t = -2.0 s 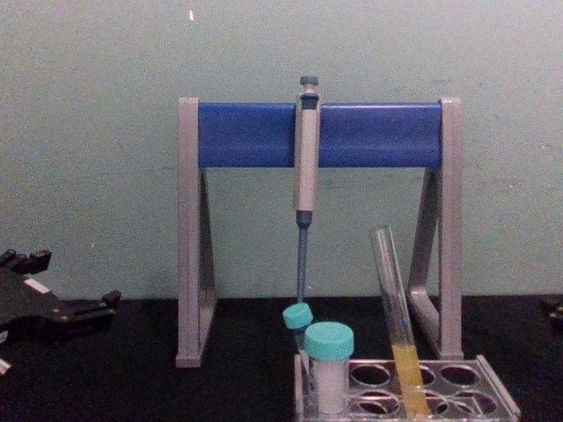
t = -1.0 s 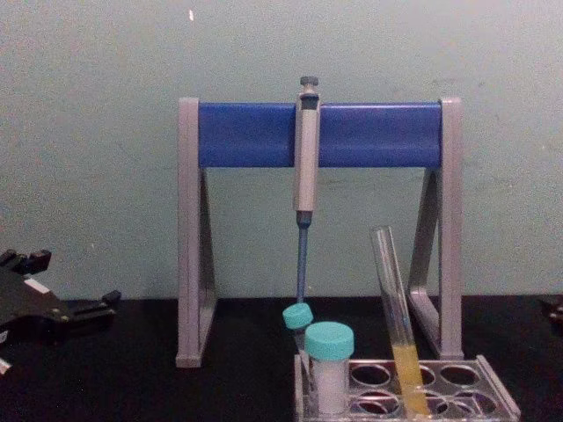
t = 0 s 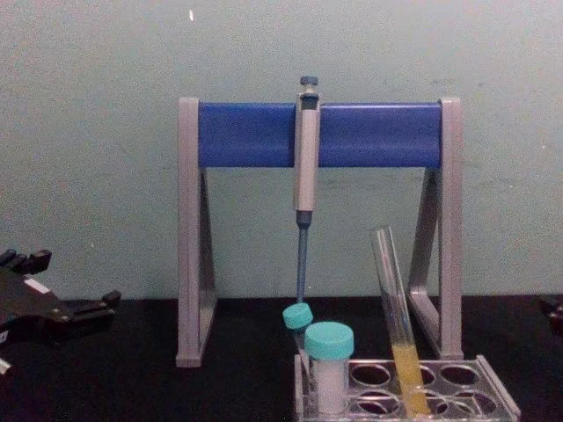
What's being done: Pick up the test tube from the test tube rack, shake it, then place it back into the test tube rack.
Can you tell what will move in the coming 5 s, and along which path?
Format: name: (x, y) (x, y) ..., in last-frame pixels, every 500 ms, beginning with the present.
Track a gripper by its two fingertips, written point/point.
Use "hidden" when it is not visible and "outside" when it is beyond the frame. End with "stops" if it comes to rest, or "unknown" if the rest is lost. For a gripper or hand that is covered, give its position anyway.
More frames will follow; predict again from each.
robot's right gripper: (548, 302)/outside (548, 302)/outside (548, 302)/outside (540, 301)/outside (484, 291)/(544, 260) (431, 302)/(477, 270) (387, 321)/(428, 287) (362, 320)/(403, 287) (360, 319)/(402, 286) (364, 315)/(396, 289) (377, 306)/(389, 297)

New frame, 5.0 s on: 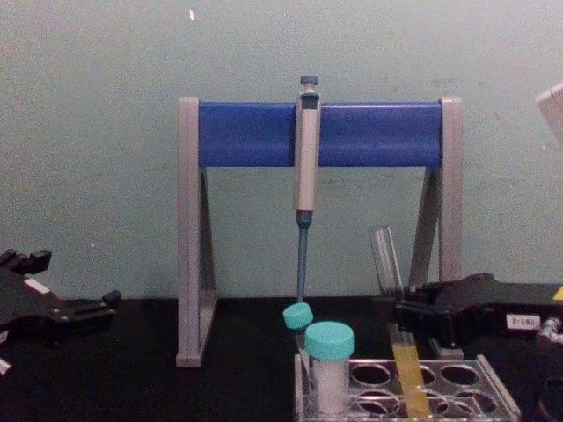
glass test tube with yellow liquid: (400, 329) (400, 329) (405, 314) (417, 248) (427, 196) (433, 201) (473, 223) (415, 231) (397, 214) (408, 219) (416, 227)
robot's right gripper: (377, 306)/(389, 297) (379, 305)/(388, 297) (383, 286)/(392, 279) (410, 226)/(420, 220) (412, 162)/(422, 157) (419, 169)/(430, 163) (456, 190)/(467, 184) (397, 197)/(407, 190) (383, 183)/(394, 177) (407, 181)/(418, 175) (443, 187)/(455, 181)

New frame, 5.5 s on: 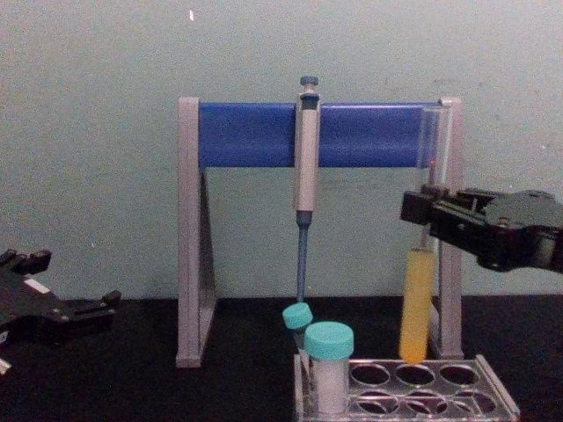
glass test tube with yellow liquid: (425, 235) (422, 226) (419, 218) (421, 211) (446, 210) (455, 229) (409, 224) (407, 211) (421, 213) (422, 213) (426, 224)
robot's right gripper: (408, 201)/(420, 194) (379, 183)/(391, 177) (403, 182)/(415, 177) (402, 181)/(414, 176) (424, 177)/(436, 173) (451, 196)/(464, 191) (387, 190)/(399, 184) (395, 180)/(406, 175) (408, 182)/(420, 178) (408, 183)/(420, 179) (410, 179)/(422, 174)

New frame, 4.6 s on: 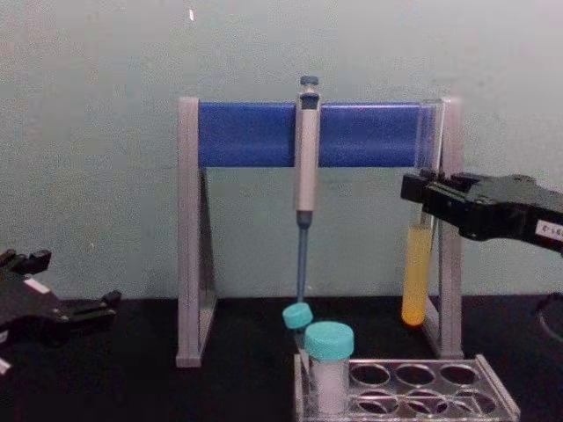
glass test tube with yellow liquid: (422, 213) (426, 227) (430, 240) (435, 254) (429, 263) (425, 284) (423, 305) (423, 321) (423, 328) (420, 330) (411, 330)
robot's right gripper: (408, 183)/(420, 178) (411, 175)/(422, 171) (417, 199)/(429, 193) (418, 221)/(430, 215) (413, 229)/(425, 223) (410, 250)/(421, 245) (408, 274)/(420, 269) (408, 291)/(420, 285) (407, 301)/(419, 295) (407, 303)/(419, 296) (394, 308)/(427, 289)

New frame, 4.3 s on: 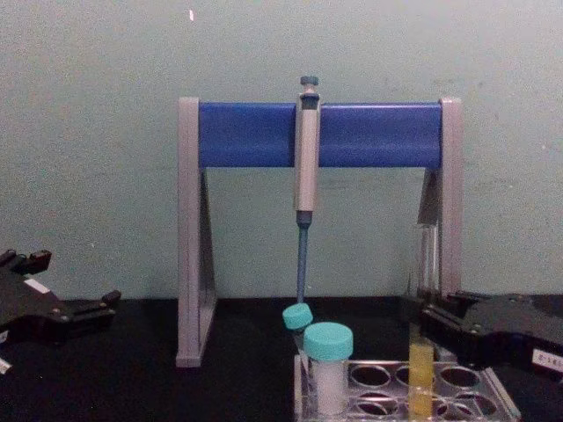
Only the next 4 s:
glass test tube with yellow liquid: (423, 330) (415, 330) (406, 330) stops
robot's right gripper: (407, 303)/(419, 296) (399, 305)/(423, 292) (387, 312)/(434, 286) (399, 305)/(450, 275) (506, 301)/outside (541, 358)/outside (515, 395)/outside stops

